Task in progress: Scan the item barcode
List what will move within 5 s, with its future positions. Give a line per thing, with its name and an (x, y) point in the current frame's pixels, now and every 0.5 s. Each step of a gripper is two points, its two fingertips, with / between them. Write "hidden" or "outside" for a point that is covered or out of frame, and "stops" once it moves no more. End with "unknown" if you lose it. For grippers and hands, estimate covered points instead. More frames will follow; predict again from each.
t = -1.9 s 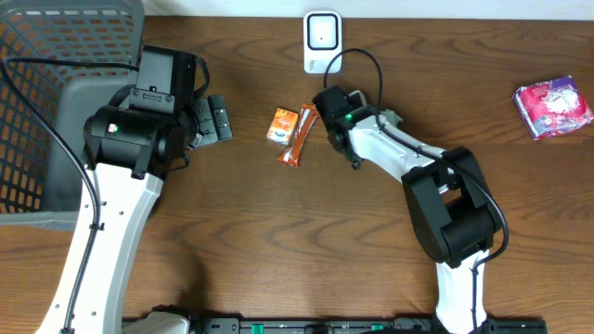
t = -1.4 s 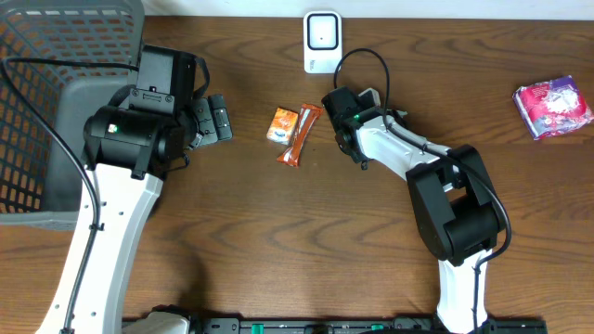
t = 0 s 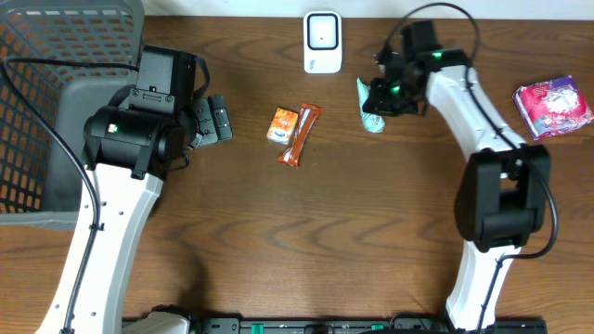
teal snack packet: (371, 106) (391, 131) (401, 141) (401, 142) (386, 127) (337, 40) (353, 36) (495, 93) (556, 145) (570, 159) (575, 161)
right gripper: (366, 109)/(369, 100) (399, 139)/(396, 125) (424, 137)/(410, 124) (409, 139)/(393, 133) (390, 131)/(378, 126) (336, 56)/(330, 48) (353, 50)/(348, 42) (494, 94)/(485, 88) (551, 131)/(540, 125) (480, 119)/(455, 105) (360, 114)/(331, 108)

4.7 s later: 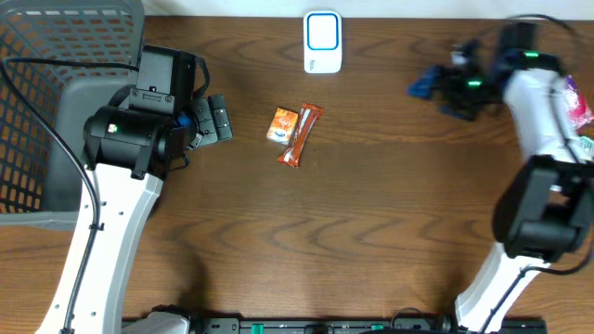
red candy bar: (300, 135) (300, 135) (301, 136) (311, 138) (332, 140) (353, 143) (363, 145) (373, 146) (386, 146) hidden hidden
right gripper: (442, 109)/(409, 91) (339, 126)/(312, 118) (307, 144)/(289, 137) (314, 144)/(307, 141) (332, 143)/(331, 139) (349, 142)/(354, 137) (358, 144)/(367, 138) (368, 145)/(377, 140) (379, 143)/(388, 137) (383, 143)/(392, 136) (386, 142)/(396, 136)

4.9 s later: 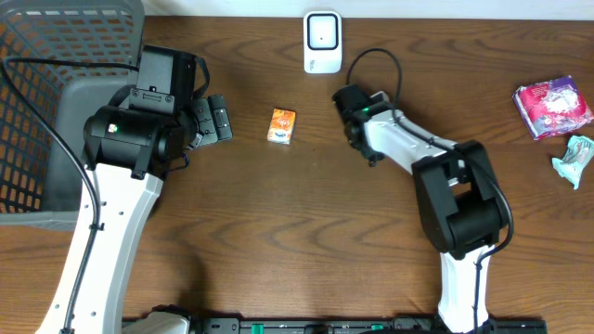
red candy bar: hidden (404, 142) (355, 117) (368, 149) (368, 149) (366, 140) (351, 87) (349, 24) (453, 54) (514, 118) (544, 162)
right gripper: (384, 143)/(394, 136) (395, 138)/(405, 133) (349, 111)/(354, 105) (386, 146)/(374, 136) (399, 134)/(378, 128) (374, 141)/(358, 140) (355, 96)/(344, 94) (350, 45)/(340, 41) (454, 65)/(444, 59) (527, 110)/(516, 102) (515, 132)/(501, 123)

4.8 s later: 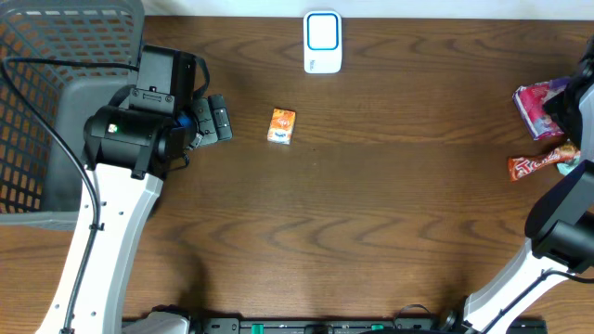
small orange tissue pack: (281, 126) (281, 126) (281, 126) (281, 126) (283, 123) (284, 117) (312, 65) hidden hidden hidden (546, 141)
right gripper: (566, 141)/(555, 132) (438, 118)/(421, 111) (326, 108)/(303, 102) (294, 131)/(275, 124) (290, 125)/(282, 120) (288, 119)/(284, 114) (315, 73)/(308, 69) (331, 38)/(322, 36) (347, 38)/(337, 36) (494, 86)/(483, 83) (553, 126)/(538, 117)

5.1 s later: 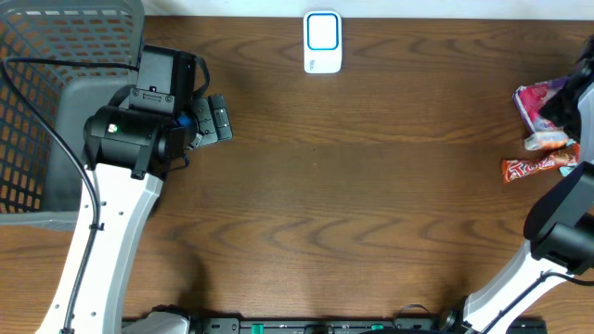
left gripper: (160, 113)/(217, 106) (160, 113)/(217, 106) (160, 113)/(217, 106) (160, 113)/(217, 106) (160, 113)/(217, 106) (160, 113)/(217, 106) (160, 113)/(217, 106) (160, 114)/(217, 107) (161, 119)/(219, 111) (163, 123)/(221, 115) (150, 176)/(207, 168)
right gripper: (559, 133)/(543, 122) (551, 109)/(592, 125) (476, 200)/(540, 187) (463, 224)/(531, 202) (445, 206)/(507, 191) (436, 198)/(495, 188) (432, 193)/(488, 188) (428, 189)/(483, 187) stops

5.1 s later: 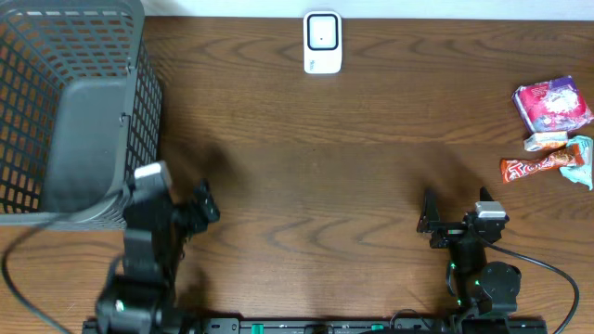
left gripper: (147, 189)/(203, 181) (145, 202)/(200, 186) (155, 194)/(208, 186) (161, 189)/(213, 188) stops

